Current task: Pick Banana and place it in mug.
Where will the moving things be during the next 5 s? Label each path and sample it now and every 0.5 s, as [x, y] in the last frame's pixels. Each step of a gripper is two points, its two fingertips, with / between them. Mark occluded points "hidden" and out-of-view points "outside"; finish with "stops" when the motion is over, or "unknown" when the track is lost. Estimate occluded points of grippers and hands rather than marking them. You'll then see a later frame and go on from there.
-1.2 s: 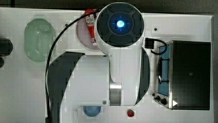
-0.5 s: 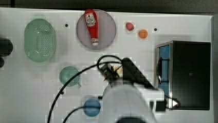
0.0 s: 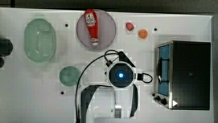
peeled yellow banana: [113, 72] hidden hidden hidden [113, 71] [110, 71] [103, 71] [66, 76] [67, 74] [70, 75] hidden
gripper: [123, 81]/[112, 68] [120, 78]/[111, 67] [118, 78]/[109, 68] [115, 78]/[110, 73] [116, 73]/[112, 69] [117, 72]/[112, 67] [100, 83]/[95, 77] [57, 86]/[52, 79] [66, 84]/[62, 79] [71, 88]/[67, 79] [72, 86]/[64, 72]

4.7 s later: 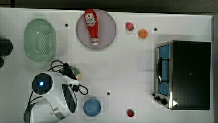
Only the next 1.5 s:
gripper: [72, 88]/[66, 77] [70, 83]/[62, 68] [91, 81]/[81, 62] [130, 86]/[117, 63]

